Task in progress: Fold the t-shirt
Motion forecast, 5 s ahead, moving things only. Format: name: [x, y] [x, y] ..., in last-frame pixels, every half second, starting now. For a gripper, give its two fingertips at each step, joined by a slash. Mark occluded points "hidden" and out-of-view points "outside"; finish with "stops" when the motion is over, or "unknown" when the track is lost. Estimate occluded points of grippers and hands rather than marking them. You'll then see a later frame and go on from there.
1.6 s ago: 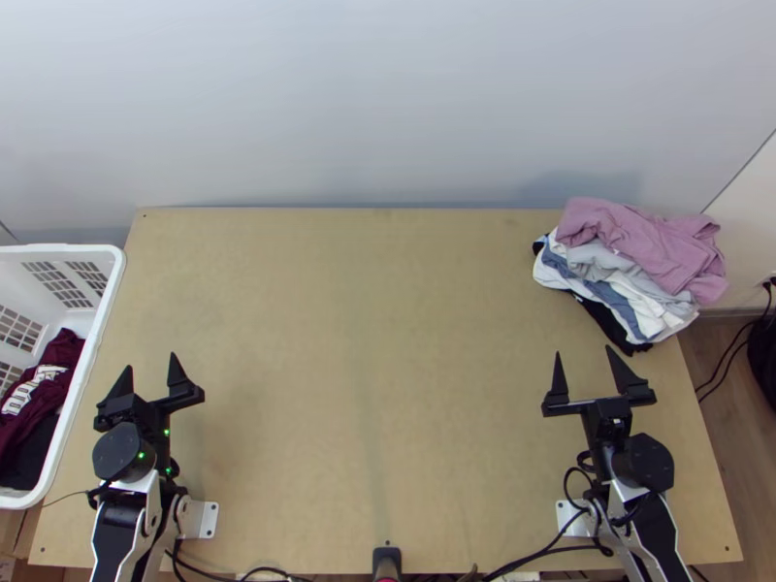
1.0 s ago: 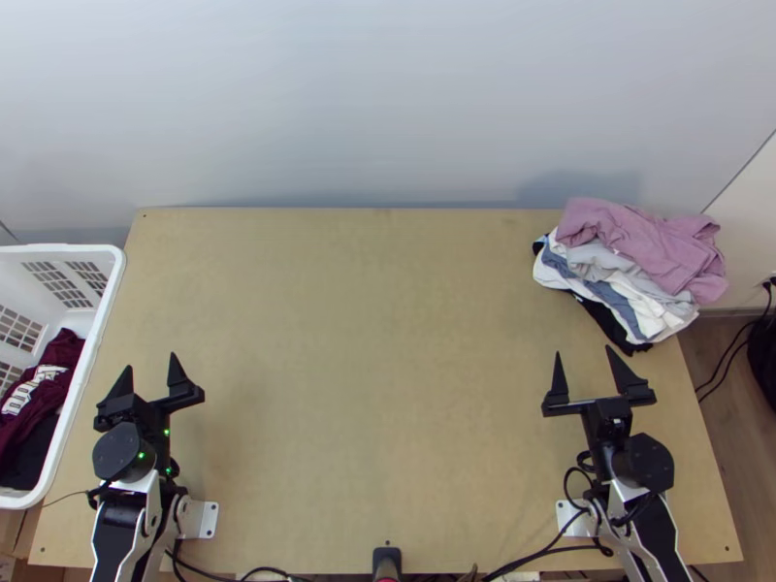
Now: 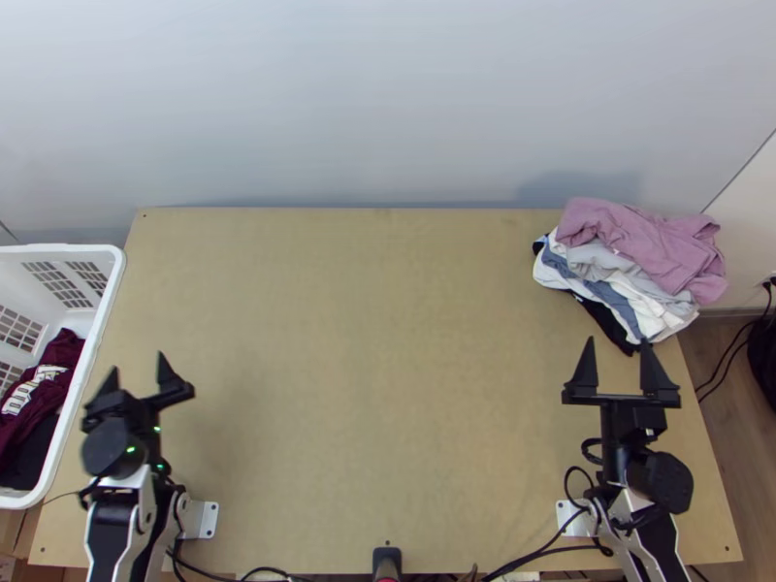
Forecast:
maroon t-shirt with white lettering: [30, 395] [30, 395] [30, 395] [30, 395] [30, 395] [30, 395] [29, 386] [26, 363] [92, 343] [231, 341] [324, 360]
robot's left gripper: [117, 366]/[164, 351] [41, 327]/[87, 299] outside outside outside outside/[2, 418] outside outside [30, 229]/[30, 229] [296, 288]/[296, 288] [449, 320]/[449, 320]
robot's right gripper: [590, 334]/[646, 337] [599, 323]/[664, 325] [597, 292]/[658, 299] [599, 277]/[659, 287] [590, 282]/[650, 286] [584, 285]/[643, 286] [586, 269]/[646, 270] [594, 261]/[657, 260] [621, 259]/[688, 265] [630, 266]/[699, 273] [640, 274]/[705, 285]

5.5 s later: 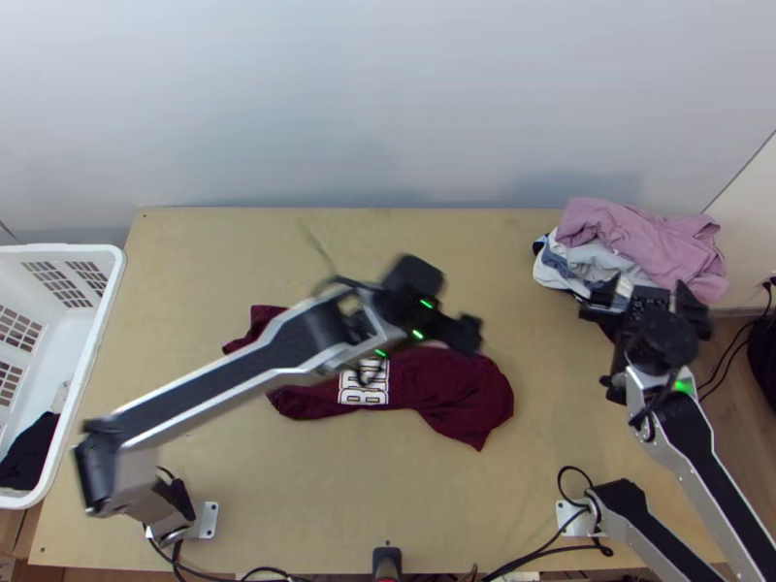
maroon t-shirt with white lettering: [372, 375] [372, 375] [372, 375] [372, 375] [372, 375] [375, 369] [379, 360] [381, 356] [377, 341] [346, 287] [299, 211]
robot's left gripper: [441, 300]/[486, 318] [276, 261]/[321, 260] [172, 306]/[216, 292] [154, 342]/[195, 323] [158, 351]/[197, 332] [177, 353]/[217, 337] [208, 345]/[246, 333] [222, 351]/[254, 343] [233, 328]/[233, 328] [136, 229]/[136, 229] outside
robot's right gripper: [619, 269]/[681, 277] [489, 274]/[542, 261] [342, 332]/[382, 306] [275, 380]/[308, 348] [274, 375]/[286, 361] [299, 322]/[300, 321] [352, 292]/[353, 292] [369, 283]/[370, 283] [381, 265]/[382, 264] [400, 190]/[401, 190] [465, 91]/[466, 91]

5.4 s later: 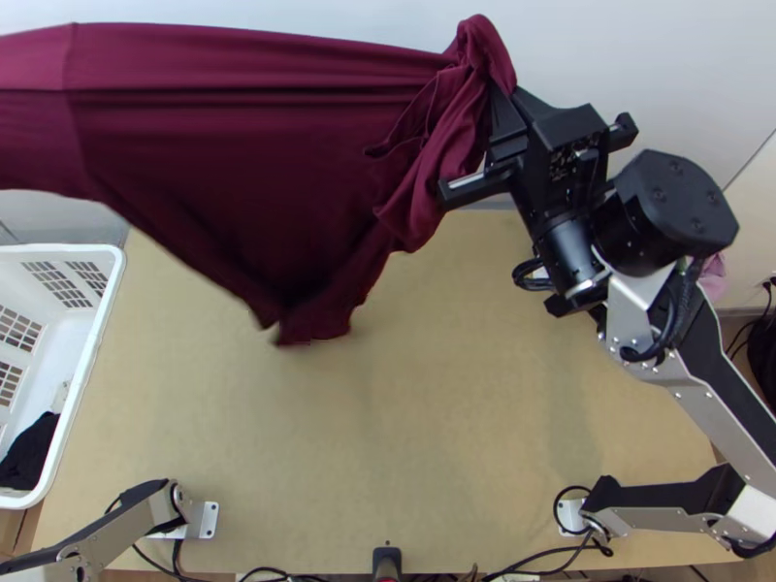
maroon t-shirt with white lettering: [262, 150] [253, 197] [297, 242] [328, 291] [329, 306] [330, 321] stops
robot's left gripper: outside outside outside [131, 200]/[131, 200] [167, 203]/[167, 203] [167, 203]/[167, 203] [169, 209]/[169, 209] [165, 187]/[191, 176] [148, 184]/[188, 166] [259, 259]/[302, 259] [318, 328]/[358, 343]
robot's right gripper: [501, 66]/[502, 65] [481, 64]/[482, 64] [471, 146]/[472, 146] [444, 195]/[454, 195] [402, 230]/[444, 225] [299, 327]/[335, 300] [242, 384]/[271, 348] [252, 368]/[286, 337] [297, 281]/[339, 263] [382, 228]/[422, 221] [377, 281]/[414, 266]

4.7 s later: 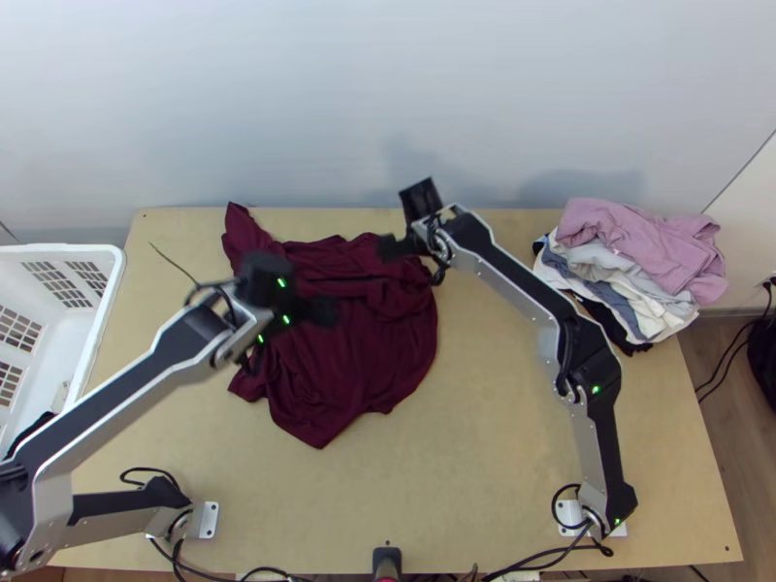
maroon t-shirt with white lettering: [332, 321] [332, 321] [332, 321] [332, 321] [332, 321] [332, 321] [332, 321] [332, 321] [331, 319] [325, 305] [321, 282]
robot's left gripper: [294, 288]/[336, 296] [324, 347]/[364, 365] [333, 369]/[371, 391] [333, 375]/[370, 396] [333, 376]/[371, 397] [336, 375]/[373, 397] [347, 378]/[383, 400] [365, 386]/[399, 410] [385, 393]/[390, 397] [358, 349]/[358, 349] [260, 272]/[260, 272]
robot's right gripper: [386, 243]/[426, 233] [372, 299]/[408, 282] [361, 301]/[395, 283] [346, 295]/[381, 276] [351, 313]/[384, 294] [376, 298]/[383, 295] [387, 283]/[387, 283] [394, 280]/[394, 280] [397, 277]/[397, 277] [417, 244]/[417, 243] [479, 180]/[479, 180]

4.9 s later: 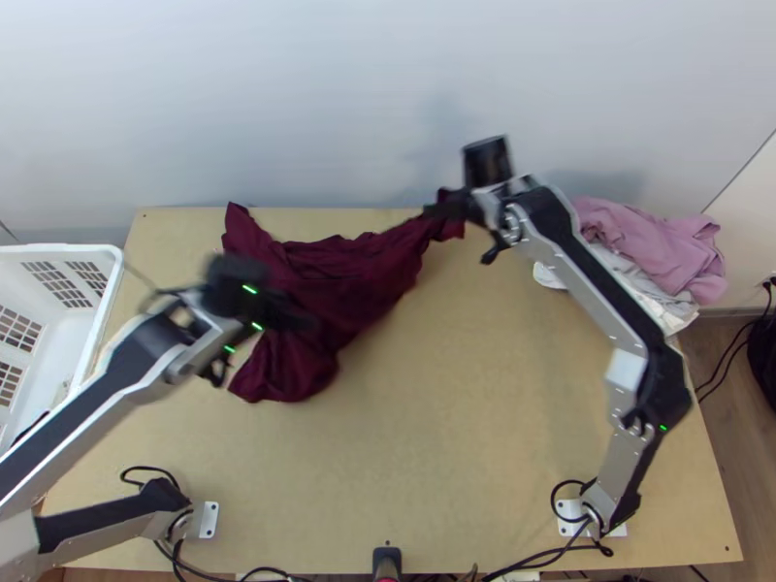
maroon t-shirt with white lettering: [320, 293] [325, 237] [341, 203] [358, 272] [365, 327] [371, 371] [377, 369] stops
robot's left gripper: [284, 290]/[284, 290] [149, 198]/[149, 198] [37, 141]/[37, 141] outside [145, 309]/[145, 309] [230, 303]/[230, 303] [242, 280]/[261, 275] [250, 295]/[279, 291] [254, 315]/[277, 315] [265, 319]/[265, 319] [251, 301]/[259, 301]
robot's right gripper: [463, 193]/[463, 193] [570, 122]/[570, 122] [736, 78]/[736, 78] outside [704, 206]/[705, 206] [545, 213]/[546, 213] [508, 192]/[508, 192] [496, 193]/[496, 193] [496, 191]/[496, 191] stops

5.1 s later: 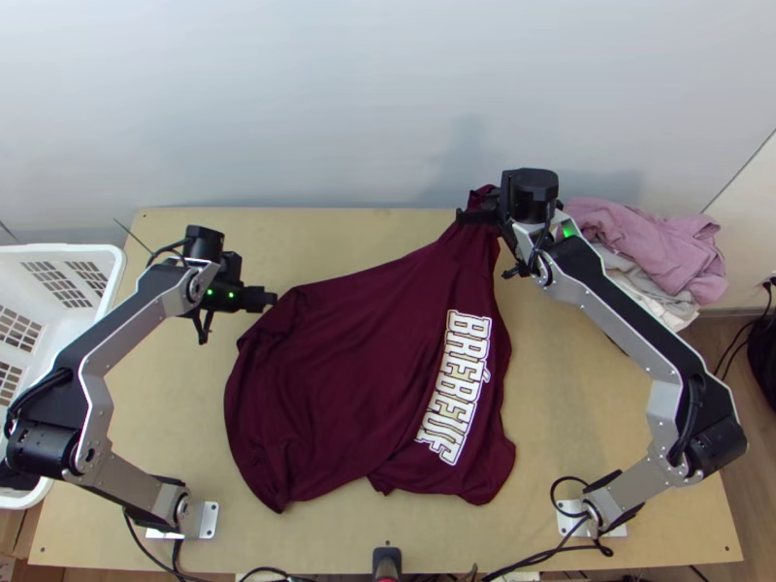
maroon t-shirt with white lettering: [378, 369] [378, 369] [377, 367] [376, 364] [365, 345] [349, 308] [346, 298] [349, 315] [354, 339] stops
robot's left gripper: [249, 304]/[266, 304] [255, 323]/[275, 325] [262, 325]/[275, 326] [268, 321]/[268, 321] [224, 240]/[224, 240] [190, 174]/[190, 174] [190, 162]/[190, 162] [192, 207]/[192, 207] [184, 260]/[184, 260] [191, 305]/[191, 305] [166, 336]/[205, 331]
robot's right gripper: [495, 185]/[495, 185] [495, 185]/[495, 185] [496, 185]/[496, 185] [495, 185]/[495, 185] [492, 175]/[492, 175] [481, 166]/[481, 166] [476, 161]/[476, 161] [480, 200]/[481, 200] [472, 276]/[472, 276] [474, 323]/[480, 321] [461, 335]/[503, 323]

